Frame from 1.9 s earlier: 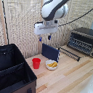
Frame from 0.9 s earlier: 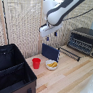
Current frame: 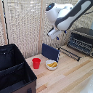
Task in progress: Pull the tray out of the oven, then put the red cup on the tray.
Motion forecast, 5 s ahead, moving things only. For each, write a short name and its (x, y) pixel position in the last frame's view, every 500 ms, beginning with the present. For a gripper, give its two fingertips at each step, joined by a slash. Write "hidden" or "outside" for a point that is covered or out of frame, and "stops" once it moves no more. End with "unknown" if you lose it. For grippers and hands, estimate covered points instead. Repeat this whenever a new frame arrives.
gripper: (65, 33)/(59, 39) (71, 32)/(65, 38) (76, 31)/(70, 37) (78, 30)/(73, 37) (79, 31)/(75, 38) (79, 34)/(75, 40) (79, 38)/(76, 44) (80, 41)/(77, 46) (81, 41)/(78, 47) (82, 43)/(80, 45) (81, 43)/(81, 44)

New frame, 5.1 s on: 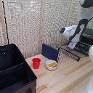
dark metal oven tray: (85, 41) (83, 42) (79, 43) stops
gripper: (81, 43)/(81, 44) (78, 45)/(78, 45) (74, 47)/(74, 47) (74, 46)/(71, 50) (73, 40)/(69, 46) (74, 35)/(69, 41) (74, 33)/(68, 38) (72, 31)/(65, 36) (67, 32)/(60, 36) (60, 33)/(52, 36) (51, 33)/(43, 35)

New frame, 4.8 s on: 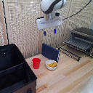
red cup: (36, 63) (36, 63) (36, 63) (36, 63) (36, 63) (36, 63) (36, 63) (36, 64) (36, 64) (36, 64) (34, 57)
gripper: (55, 33)/(46, 35) (46, 35)/(38, 36) (43, 40)/(33, 41) (42, 45)/(33, 46) (42, 50)/(33, 52) (43, 55)/(35, 57) (46, 60)/(37, 63) (46, 63)/(37, 66) (44, 64)/(38, 66) (41, 65)/(40, 65) (39, 58)/(39, 58)

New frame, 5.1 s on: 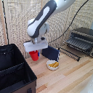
red cup: (34, 55) (35, 45) (37, 36) (45, 31) (53, 26) (60, 25) (67, 27) (73, 30) (77, 36) (78, 41) (79, 41)
gripper: (39, 56)/(39, 56) (39, 45)/(39, 45) (41, 37)/(41, 37) (49, 29)/(49, 29) (57, 26)/(57, 26) (64, 26)/(64, 26) (71, 28)/(71, 27) (77, 31)/(77, 31) (81, 37)/(81, 37) (83, 42)/(82, 41) (86, 43)/(80, 42)

